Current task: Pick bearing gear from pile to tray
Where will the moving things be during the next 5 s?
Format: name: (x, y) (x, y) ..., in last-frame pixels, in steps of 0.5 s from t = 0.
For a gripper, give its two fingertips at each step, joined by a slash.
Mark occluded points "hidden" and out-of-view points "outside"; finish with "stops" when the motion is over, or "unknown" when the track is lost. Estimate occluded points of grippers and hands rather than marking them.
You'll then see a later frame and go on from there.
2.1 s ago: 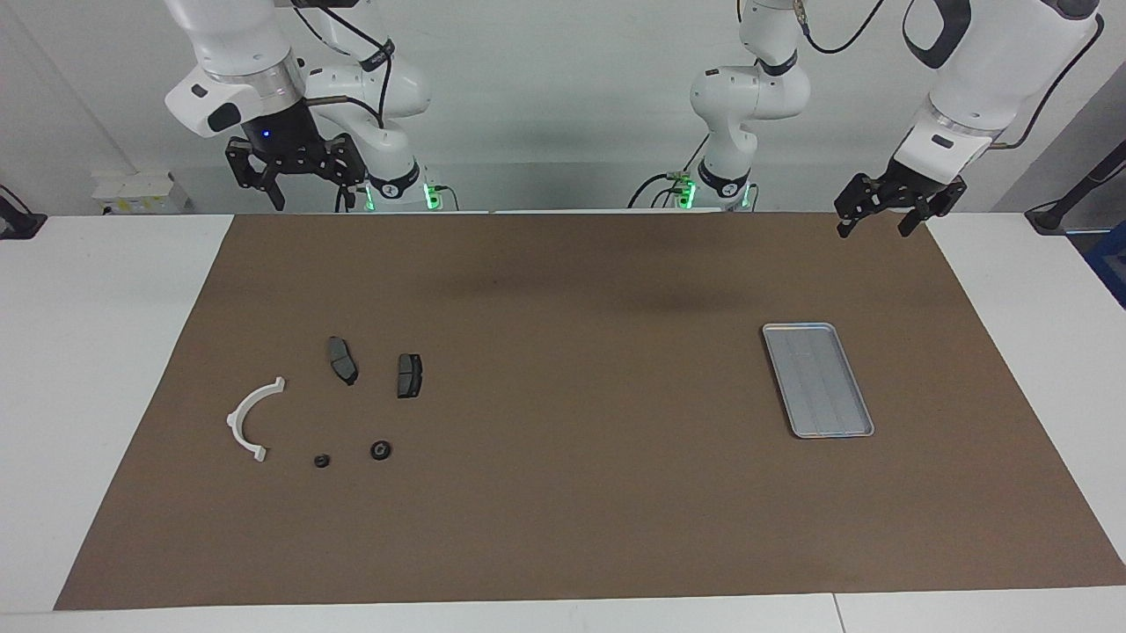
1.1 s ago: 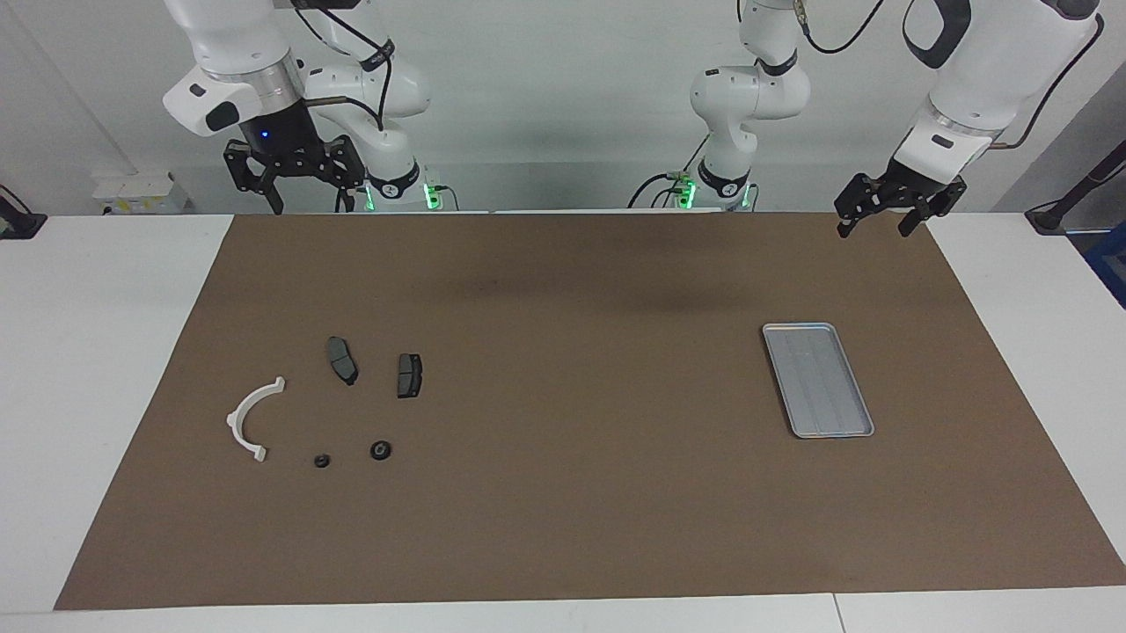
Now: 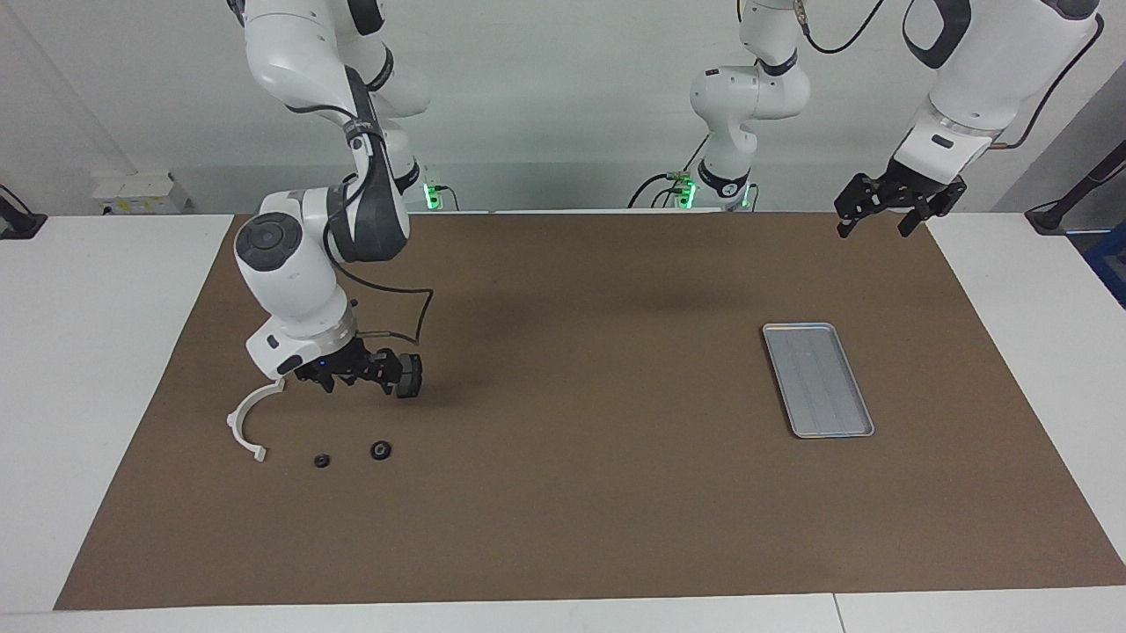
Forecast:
larger black bearing gear: (380, 450) (380, 450) (380, 450) (380, 450) (382, 443) (391, 412) (400, 381) (502, 334) (585, 316) (599, 327) (599, 340)
robot's right gripper: (332, 387)/(386, 389) (343, 424)/(393, 432) (350, 439)/(398, 449) (355, 448)/(397, 457) (363, 453)/(394, 459) (370, 455)/(388, 459) (368, 407)/(388, 411) (477, 322)/(496, 329) (573, 313)/(589, 322) (593, 346)/(608, 354) (591, 357)/(606, 365)

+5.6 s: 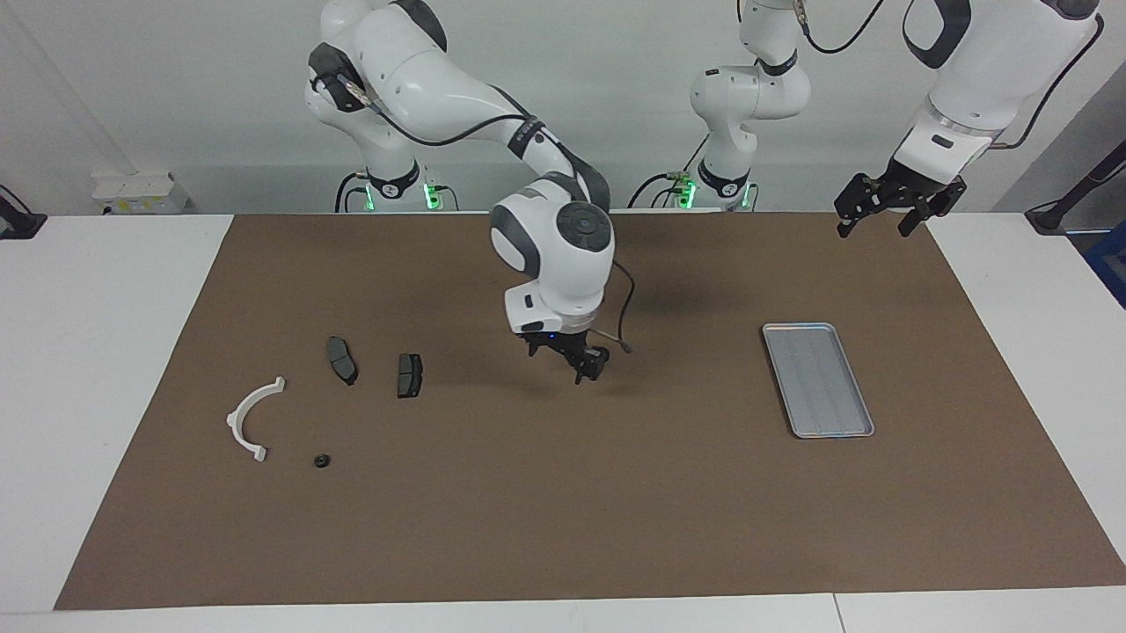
larger black bearing gear: (600, 355) (600, 355) (600, 355) (600, 355) (600, 355) (600, 355) (600, 355) (599, 355) (609, 356) (676, 357) (734, 351)
smaller black bearing gear: (322, 461) (322, 461) (322, 461) (322, 461) (322, 461) (322, 461) (320, 461) (319, 442) (332, 378) (390, 344) (459, 336)
robot's left gripper: (846, 233)/(902, 231) (846, 233)/(902, 231) (850, 234)/(906, 230) (695, 290)/(747, 282) (620, 360)/(665, 350) (596, 371)/(640, 359) (583, 365)/(625, 355) (584, 364)/(622, 354) (587, 356)/(602, 352) (721, 347)/(738, 342) (890, 324)/(907, 322)
robot's right gripper: (532, 356)/(575, 381) (330, 386)/(388, 398) (288, 420)/(340, 432) (298, 449)/(347, 459) (303, 459)/(349, 467) (309, 465)/(336, 471) (313, 468)/(325, 470) (303, 448)/(316, 451) (320, 375)/(335, 377) (368, 344)/(382, 348) (430, 332)/(443, 337)

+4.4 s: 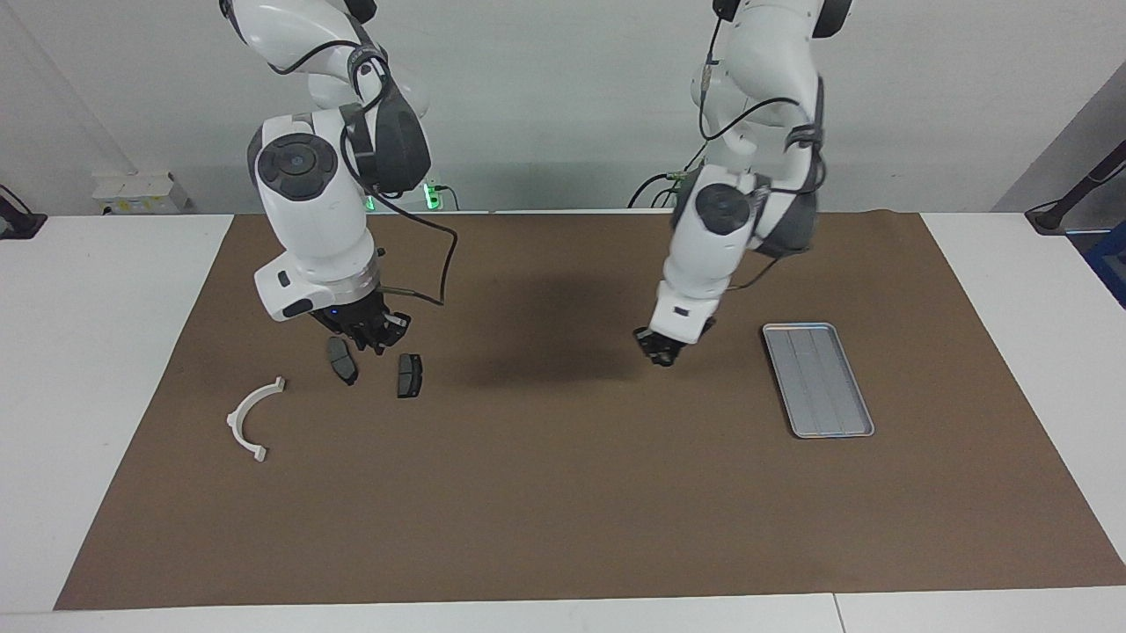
larger black bearing gear: (662, 359) (720, 353) (778, 346) (825, 342) (815, 345) (809, 348) stops
smaller black bearing gear: (373, 346) (443, 338) (512, 330) (572, 326) (583, 340) (589, 348) stops
robot's left gripper: (654, 360)/(670, 354) (890, 315)/(908, 313) (840, 338)/(856, 337) (816, 343)/(831, 341) (807, 346)/(823, 344) (805, 348)/(820, 346) (799, 351)/(814, 349) (789, 342)/(830, 337) (664, 335)/(709, 325) (585, 345)/(628, 335) (585, 359)/(624, 350)
robot's right gripper: (364, 346)/(378, 350) (400, 336)/(413, 341) (531, 322)/(542, 327) (569, 326)/(580, 331) (584, 353)/(594, 358) (576, 352)/(594, 361) (525, 360)/(569, 383) (408, 386)/(462, 399) (339, 402)/(398, 405) (320, 395)/(381, 393) (277, 358)/(342, 354)

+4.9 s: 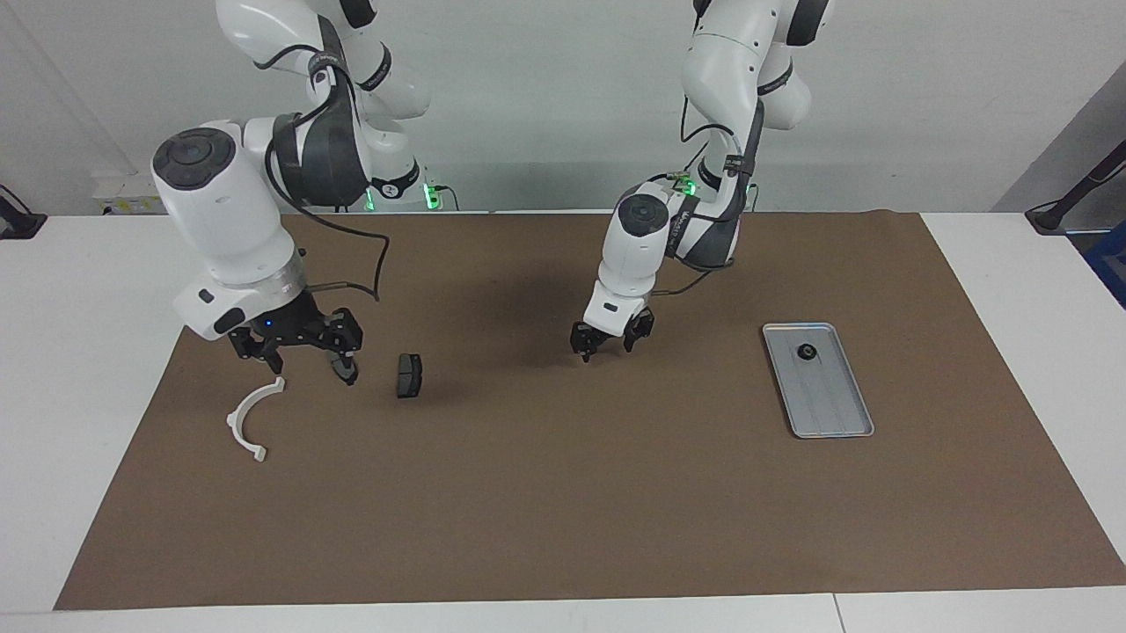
smaller black bearing gear: (589, 348) (589, 348) (589, 348) (589, 348) (614, 358) (814, 344) (824, 361) (817, 381) stops
robot's left gripper: (585, 359)/(625, 349) (572, 352)/(610, 342) (573, 351)/(607, 342) (587, 352)/(598, 349) (650, 363)/(661, 359) (832, 341)/(844, 340) (821, 366)/(833, 364) (818, 383)/(829, 381) (811, 386)/(824, 384) (838, 347)/(885, 340) (927, 227)/(979, 218)
robot's right gripper: (281, 368)/(346, 364) (271, 293)/(338, 291) (277, 251)/(342, 250) (292, 255)/(354, 253) (296, 245)/(359, 243) (296, 226)/(360, 223) stops

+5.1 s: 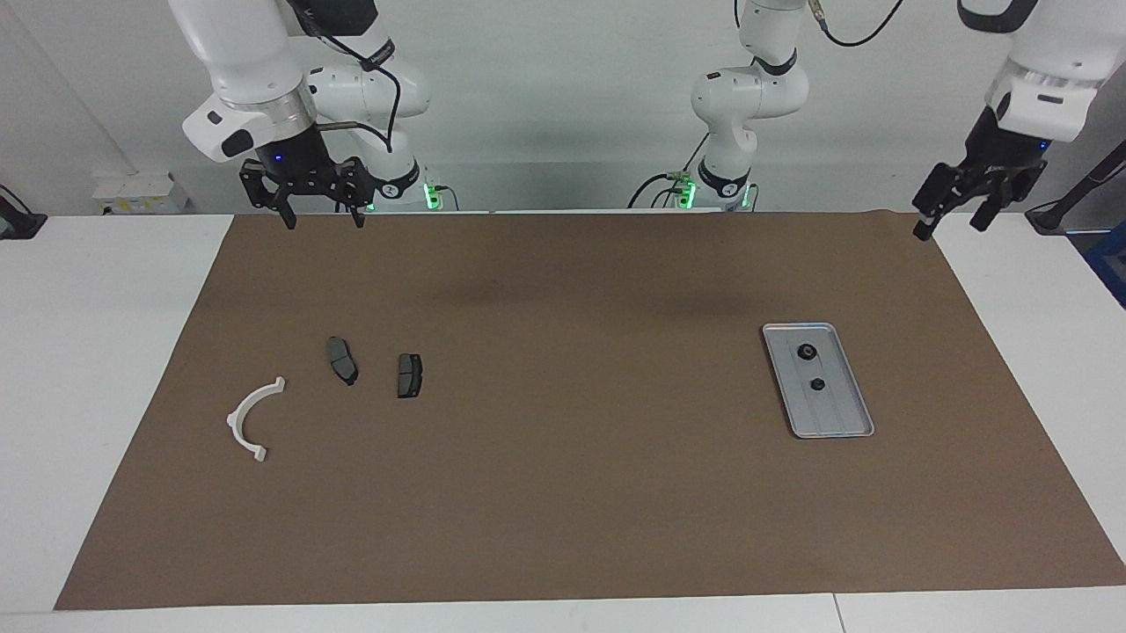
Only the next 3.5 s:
robot's left gripper: (930, 212)/(982, 203) (885, 191)/(939, 185) (860, 189)/(914, 185) (847, 191)/(903, 188) (838, 211)/(895, 209) (830, 218)/(889, 219) (825, 234)/(879, 231) (826, 233)/(880, 229)

